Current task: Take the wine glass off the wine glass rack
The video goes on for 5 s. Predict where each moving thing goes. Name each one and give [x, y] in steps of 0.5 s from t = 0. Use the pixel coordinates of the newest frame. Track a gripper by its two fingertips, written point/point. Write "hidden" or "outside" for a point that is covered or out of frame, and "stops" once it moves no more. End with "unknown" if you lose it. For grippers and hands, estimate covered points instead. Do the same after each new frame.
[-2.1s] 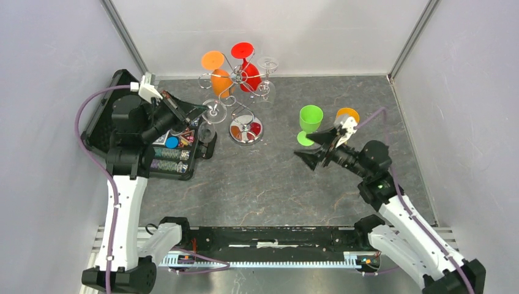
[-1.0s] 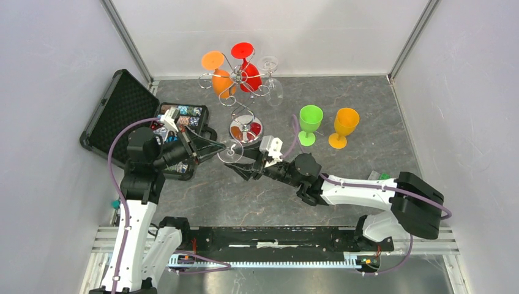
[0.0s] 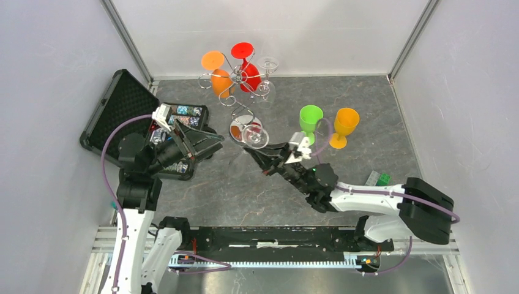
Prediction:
clear champagne flute: [246, 149] [264, 143] [282, 137] [287, 135] [287, 134] [287, 134] [289, 133] [286, 130] [266, 130] [264, 134] [270, 134]
robot's left gripper: [221, 144]/[223, 136] [233, 152]/[237, 145] [249, 151]/[254, 146] [261, 142]/[262, 139] [262, 138]/[261, 134] [262, 138]/[262, 135] [263, 137]/[263, 137] [263, 134]/[263, 134] [252, 127]/[252, 127] [253, 142]/[253, 142] [286, 128]/[286, 128]
robot's right gripper: [246, 143]/[246, 143] [287, 130]/[287, 130] [301, 126]/[301, 126] [308, 124]/[308, 124] [306, 124]/[306, 124] [307, 124]/[307, 124] [311, 124]/[311, 124] [310, 125]/[310, 124] [303, 134]/[305, 132] [306, 139]/[317, 137] [348, 140]/[361, 144]

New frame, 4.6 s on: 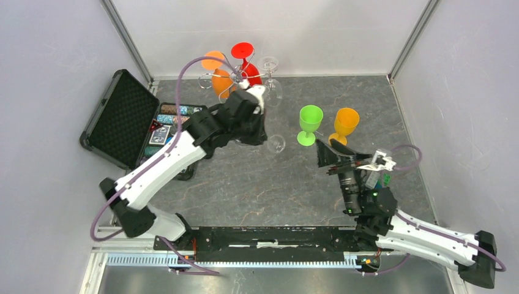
clear champagne flute: [266, 136] [272, 134] [277, 131] [281, 130] stops
robot's left gripper: [265, 138]/[265, 138] [287, 132]/[287, 132] [290, 135]/[290, 135] [287, 129]/[296, 134] [278, 105]/[302, 115] [240, 98]/[267, 105] [207, 100]/[235, 102] [202, 111]/[230, 113] [203, 113]/[231, 115] stops
robot's right gripper: [318, 138]/[331, 138] [350, 142]/[364, 146] [350, 145]/[365, 149] [349, 145]/[363, 150] [341, 144]/[362, 149] [304, 119]/[332, 115] [281, 88]/[300, 84] [272, 54]/[284, 59] [272, 58]/[279, 62] [274, 57]/[274, 57] [278, 60]/[278, 60]

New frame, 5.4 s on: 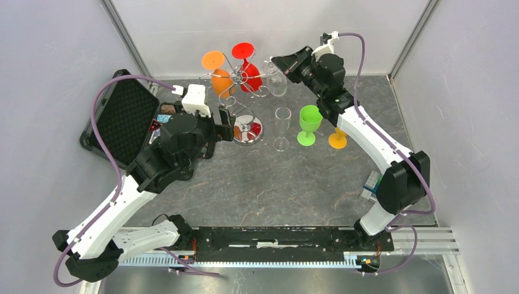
clear wine glass: [276, 80] [266, 76] [273, 65] [290, 68] [300, 91] [309, 112] [311, 115] [309, 117] [299, 117] [285, 100] [282, 90]
robot's left gripper: [206, 114]/[233, 116] [206, 114]/[233, 117] [209, 114]/[236, 118] [224, 114]/[249, 121] [274, 109]/[286, 132] [305, 105]/[310, 122] [313, 111]/[314, 117] [314, 116]/[315, 116] [313, 114]/[313, 114] [283, 82]/[283, 82] [273, 69]/[273, 69]
robot's right gripper: [274, 59]/[274, 59] [263, 59]/[263, 59] [267, 45]/[267, 45] [301, 45]/[301, 45] [324, 72]/[324, 73] [317, 101]/[317, 101] [317, 104]/[317, 105] [317, 104]/[317, 104] [317, 102]/[316, 103] [332, 110]/[335, 108] [324, 115]/[317, 109]

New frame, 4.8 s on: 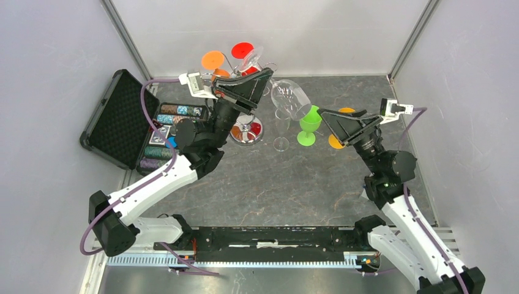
clear wine glass: [281, 90] [285, 91] [290, 91] [294, 84] [345, 66] [381, 73] [378, 103] [375, 125] [370, 128] [365, 132] [366, 132]
robot's left gripper: [271, 69]/[271, 69] [279, 69]/[279, 69] [279, 72]/[279, 72] [276, 73]/[277, 78] [272, 88]/[281, 98] [249, 106]/[269, 115] [234, 114]/[256, 123] [234, 116]/[256, 126] [237, 117]/[259, 127] [237, 118]/[259, 127] [240, 111]/[263, 119]
robot's right gripper: [323, 112]/[319, 108] [317, 117]/[308, 111] [313, 110]/[309, 108] [311, 101]/[311, 101] [338, 72]/[338, 72] [390, 71]/[390, 71] [385, 119]/[385, 119] [369, 126]/[369, 126] [363, 134]/[363, 134] [364, 134]/[368, 133] [368, 125]/[378, 123]

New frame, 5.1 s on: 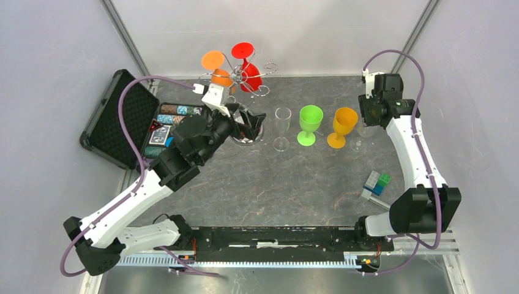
orange wine glass: [219, 76] [219, 76] [219, 76] [218, 75] [216, 73] [215, 67] [218, 60] [223, 63] [213, 71] [179, 68] [212, 54]
robot's left gripper: [240, 105]/[264, 112] [212, 73]/[236, 72] [192, 75]/[209, 65] [200, 66]/[206, 58] [210, 59]/[210, 59] [208, 51]/[208, 51] [209, 46]/[209, 46] [212, 50]/[212, 50] [206, 56]/[206, 56] [177, 53]/[177, 53] [183, 36]/[183, 36]
robot's right gripper: [368, 121]/[379, 119] [362, 107]/[377, 105] [343, 109]/[355, 108] [335, 114]/[343, 112] [334, 115]/[341, 113] [334, 116]/[341, 113] [334, 116]/[342, 113] [334, 116]/[341, 114] [333, 116]/[342, 114] [328, 122]/[345, 111] [324, 123]/[338, 109]

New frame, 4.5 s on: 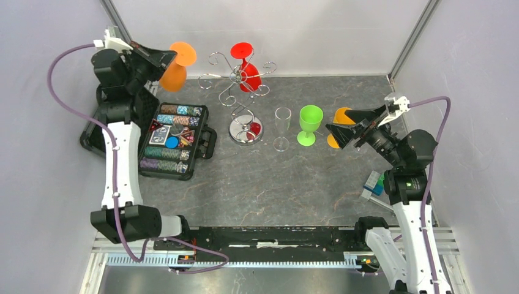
orange wine glass: [177, 67] [215, 53] [275, 83] [301, 104] [302, 105] [306, 107] [314, 109] [318, 111] [310, 119] [314, 135] [341, 138]
robot's left gripper: [176, 52]/[176, 52] [185, 35]/[185, 35] [252, 76]/[252, 76] [279, 92]/[279, 92] [265, 91]/[265, 91] [272, 89]/[272, 89] [276, 92]/[276, 92] [272, 96]/[255, 98] [205, 97]/[224, 103] [190, 102]/[215, 105] [194, 107]/[219, 111]
robot's right gripper: [328, 122]/[345, 111] [324, 123]/[337, 109] [318, 120]/[324, 104] [328, 128]/[324, 109] [329, 143]/[332, 114] [328, 141]/[329, 114] [329, 131]/[328, 124] [334, 131]/[334, 131] [318, 133]/[318, 133] [322, 149]/[322, 149] [346, 147]/[346, 147]

